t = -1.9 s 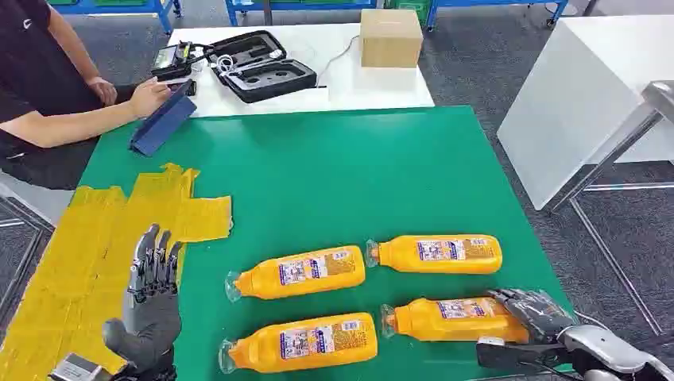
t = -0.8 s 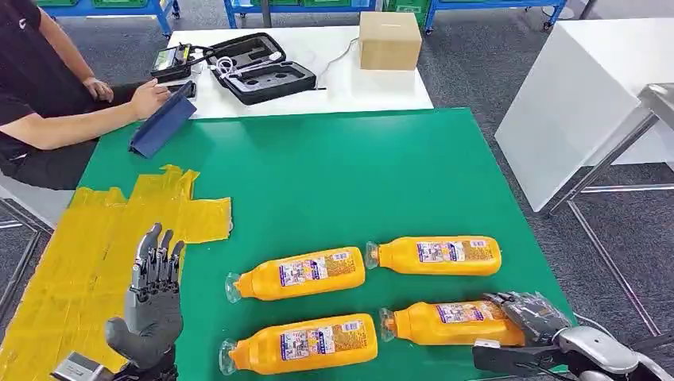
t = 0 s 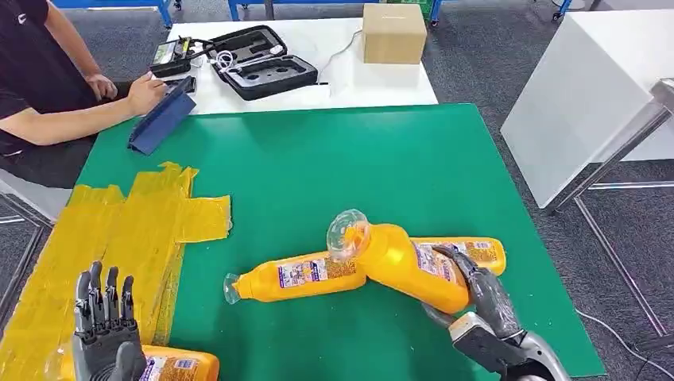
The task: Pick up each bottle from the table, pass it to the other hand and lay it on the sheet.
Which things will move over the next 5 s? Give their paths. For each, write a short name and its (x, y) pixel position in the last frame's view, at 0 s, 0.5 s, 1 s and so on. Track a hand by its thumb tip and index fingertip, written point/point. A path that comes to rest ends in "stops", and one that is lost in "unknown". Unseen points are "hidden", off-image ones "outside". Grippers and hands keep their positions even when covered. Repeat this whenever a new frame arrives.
orange detergent bottle: (405, 265) (353, 235) (256, 234) (191, 238) (164, 288) (156, 310) (148, 297) (139, 277) (133, 267) (140, 260) (156, 249)
left robot hand: (128, 345)/(83, 274) (162, 334)/(105, 262) (181, 323)/(129, 247) (191, 317)/(140, 241) (199, 315)/(142, 242) (196, 326)/(152, 269) (188, 305)/(141, 262) (180, 277)/(124, 244) (173, 270)/(131, 235) (172, 272)/(153, 229) (183, 265)/(176, 219)
right robot hand: (424, 307)/(434, 247) (376, 280)/(385, 225) (291, 284)/(300, 228) (232, 288)/(239, 232) (218, 323)/(217, 267) (218, 337)/(211, 281) (231, 327)/(226, 269) (245, 312)/(244, 252) (264, 281)/(264, 228) (278, 256)/(277, 212) (278, 258)/(278, 216)
human hand on the left: (151, 74)/(166, 85) (150, 74)/(165, 86) (97, 105)/(113, 115) (53, 106)/(70, 114) (83, 77)/(98, 88) (137, 75)/(156, 83) (147, 75)/(164, 84) (146, 75)/(159, 85) (145, 74)/(157, 85) (148, 75)/(162, 87) (155, 79)/(172, 91)

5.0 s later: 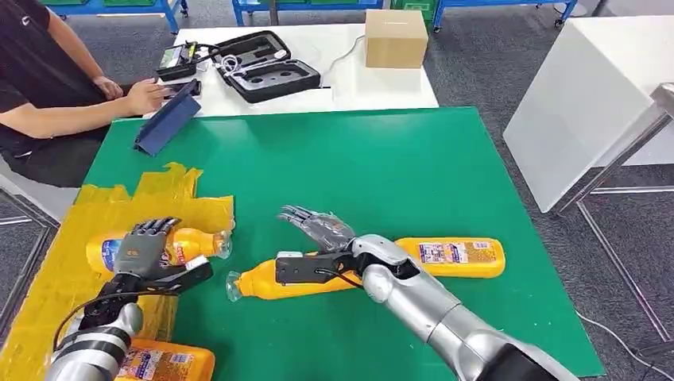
orange detergent bottle: (156, 249) (151, 256) (154, 269) (151, 271) (147, 273) (167, 216) (187, 160) (191, 130) (196, 136) stops
orange detergent bottle: (300, 275) (300, 275) (300, 275) (300, 273) (300, 270) (283, 256) (265, 241) (263, 211) (209, 224) (163, 262) (149, 298)
orange detergent bottle: (135, 361) (132, 363) (138, 343) (138, 343) (138, 343) (138, 345) (139, 346) (158, 353) (226, 240) (245, 290) (271, 316)
left robot hand: (183, 265)/(176, 219) (182, 281)/(168, 221) (93, 310)/(116, 228) (47, 319)/(84, 222) (2, 328)/(53, 216) (7, 339)/(52, 230) (13, 349)/(52, 244) (67, 370)/(59, 260) (143, 350)/(103, 247) (146, 344)/(97, 258) (143, 352)/(97, 271)
right robot hand: (278, 258)/(278, 216) (281, 268)/(280, 225) (282, 284)/(283, 242) (282, 287)/(284, 246) (282, 289)/(284, 251) (278, 277)/(278, 236) (274, 265)/(271, 221) (282, 256)/(278, 187) (240, 270)/(229, 195) (211, 305)/(183, 228) (200, 333)/(168, 260)
human hand on the left: (155, 79)/(172, 91) (84, 108)/(98, 119) (77, 144)/(86, 153) (51, 189)/(53, 214) (25, 234)/(19, 276) (85, 196)/(93, 223) (145, 159)/(167, 170) (156, 219)/(171, 234) (195, 251)/(219, 261) (195, 289)/(204, 312) (174, 238)/(184, 251)

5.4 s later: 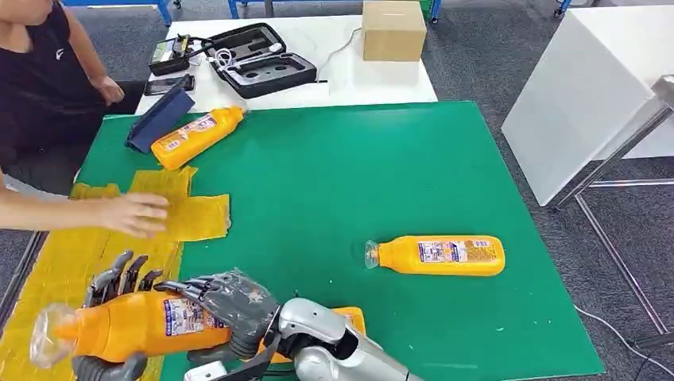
orange detergent bottle: (137, 326) (142, 328) (142, 324) (121, 302) (84, 307) (78, 332) (100, 337) (108, 337) (105, 348) stops
orange detergent bottle: (292, 337) (292, 337) (292, 337) (292, 337) (292, 337) (292, 337) (292, 337) (286, 332) (276, 324) (274, 314) (278, 304)
left robot hand: (141, 359)/(98, 281) (138, 355)/(97, 296) (135, 345)/(93, 293) (122, 323)/(58, 284) (128, 328)/(105, 278) (138, 355)/(135, 300) (143, 373)/(154, 308) (132, 370)/(142, 290) (111, 365)/(111, 270) (94, 364)/(93, 260) (81, 364)/(84, 258)
right robot hand: (192, 356)/(156, 285) (196, 357)/(166, 288) (202, 356)/(175, 280) (209, 340)/(200, 254) (246, 351)/(232, 266) (296, 368)/(270, 295) (332, 374)/(299, 310) (325, 362)/(296, 299) (297, 346)/(276, 284) (288, 335)/(270, 277) (292, 330)/(272, 275)
human hand on the left: (158, 197)/(168, 203) (105, 88)/(116, 97) (156, 77)/(173, 83) (157, 80)/(172, 85) (157, 80)/(172, 85) (157, 80)/(173, 85) (157, 80)/(173, 85) (144, 78)/(160, 85) (122, 76)/(138, 86) (111, 124)/(112, 139) (106, 205)/(85, 226)
human hand on the right: (107, 102)/(120, 100) (101, 88)/(115, 92) (100, 89)/(113, 91) (110, 97)/(124, 98) (113, 97)/(127, 97) (115, 97)/(129, 97) (116, 97)/(130, 97) (115, 95)/(130, 97) (114, 92)/(130, 97) (116, 95)/(132, 99) (120, 102)/(134, 103)

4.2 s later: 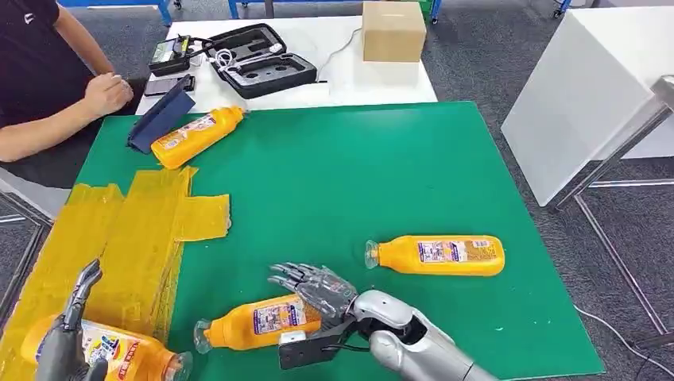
orange detergent bottle: (196, 137) (197, 138) (198, 139) (198, 139) (196, 137) (196, 137) (196, 134) (198, 118) (201, 102) (202, 89) (202, 89)
orange detergent bottle: (103, 353) (106, 352) (109, 351) (105, 333) (91, 289) (83, 248) (76, 216) (76, 217) (76, 218) (74, 219) (94, 176)
orange detergent bottle: (272, 321) (276, 310) (280, 299) (279, 285) (262, 271) (213, 271) (170, 276) (154, 296) (137, 316) (124, 332) (125, 320)
left robot hand: (102, 363)/(98, 262) (89, 364)/(89, 259) (76, 365)/(80, 256) (73, 363)/(72, 256) (87, 360)/(69, 260) (111, 357)/(76, 271) (131, 356)/(83, 281) (138, 355)/(92, 285) (144, 355)/(100, 290) (150, 355)/(107, 294) (154, 338)/(103, 286)
right robot hand: (286, 339)/(269, 278) (290, 333)/(271, 276) (293, 328)/(273, 274) (295, 318)/(277, 264) (287, 306)/(274, 247) (250, 313)/(233, 244) (218, 321)/(197, 245) (205, 336)/(182, 264) (193, 352)/(166, 283) (183, 364)/(154, 298) (192, 362)/(170, 288)
human hand on the left: (114, 75)/(128, 86) (109, 156)/(101, 174) (104, 237)/(74, 261) (89, 276)/(53, 307) (79, 243)/(61, 276) (149, 178)/(154, 185) (198, 129)/(221, 118) (169, 144)/(182, 145) (140, 158)/(143, 173) (113, 177)/(106, 203) (105, 153)/(107, 178)
human hand on the right: (114, 91)/(131, 97) (118, 97)/(133, 101) (122, 104)/(135, 105) (123, 107)/(135, 106) (120, 103)/(133, 102) stops

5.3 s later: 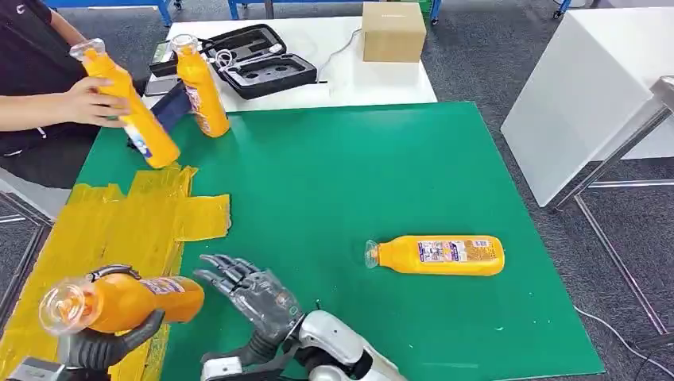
orange detergent bottle: (131, 108) (177, 99) stops
orange detergent bottle: (126, 302) (130, 282) (154, 293) (164, 294) (168, 281) (171, 276) (171, 278) (171, 279) (163, 273) (98, 234) (70, 209)
orange detergent bottle: (439, 256) (439, 256) (439, 256) (439, 256) (439, 256) (439, 256) (439, 256) (439, 256) (439, 256) (444, 256) (403, 241)
left robot hand: (160, 314)/(97, 274) (158, 305)/(146, 254) (190, 317)/(188, 261) (212, 320)/(204, 259) (172, 314)/(158, 243) (132, 313)/(119, 234) (124, 316)/(112, 234) (121, 314)/(111, 230) (123, 310)/(114, 225) (129, 302)/(121, 216) (115, 307)/(121, 219)
right robot hand: (204, 358)/(194, 273) (318, 270)/(311, 208) (381, 237)/(366, 184) (399, 236)/(388, 189) (405, 268)/(400, 222) (426, 282)/(424, 234) (440, 279)/(443, 229) (438, 275)/(447, 225) (426, 271)/(439, 225) (432, 268)/(444, 232) (408, 260)/(408, 221)
human hand on the left: (111, 82)/(131, 103) (175, 84)/(184, 102) (143, 64)/(153, 75) (142, 70)/(153, 79) (150, 79)/(162, 89) (150, 78)/(162, 89) (119, 77)/(136, 87) (119, 179)/(111, 201) (128, 249)/(108, 279) (76, 211)/(62, 239) (76, 185)/(66, 214)
human hand on the right: (120, 99)/(133, 98) (118, 95)/(131, 97) (120, 97)/(134, 97) (120, 95)/(133, 94) (119, 93)/(132, 93) (119, 93)/(132, 93) (121, 98)/(133, 97) (122, 104)/(134, 101) (112, 105)/(124, 104) (106, 105)/(120, 103) (107, 101)/(121, 99)

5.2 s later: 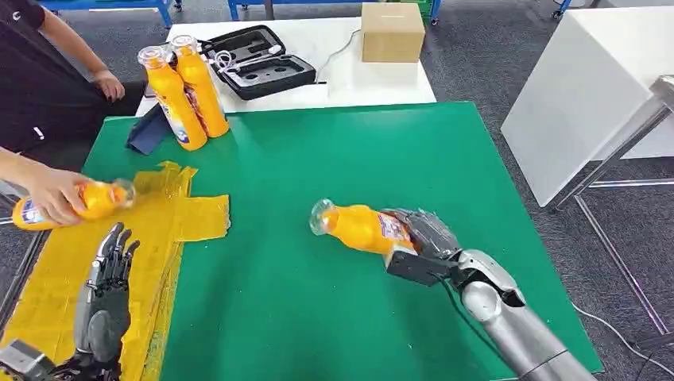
orange detergent bottle: (72, 205) (137, 114) (150, 115) stops
orange detergent bottle: (374, 231) (316, 165) (206, 218) (134, 293) (110, 330) (110, 334) (113, 321) (122, 289) (126, 288) (147, 303) (156, 304)
left robot hand: (105, 314)/(119, 224) (153, 329)/(138, 226) (176, 319)/(121, 239) (171, 326)/(115, 234) (157, 350)/(99, 260) (154, 354)/(89, 296) (155, 337)/(93, 281) (164, 297)/(108, 255) (158, 307)/(145, 260) (179, 325)/(182, 275) (186, 330)/(193, 267)
right robot hand: (390, 256)/(382, 212) (329, 206)/(335, 147) (246, 255)/(234, 194) (189, 312)/(166, 256) (173, 348)/(147, 287) (171, 352)/(152, 285) (178, 342)/(153, 258) (197, 308)/(189, 231) (230, 272)/(220, 206) (244, 262)/(230, 200) (245, 261)/(232, 200)
human hand on the left: (93, 181)/(84, 211) (123, 100)/(144, 116) (118, 92)/(126, 111) (117, 80)/(134, 95) (124, 89)/(141, 99) stops

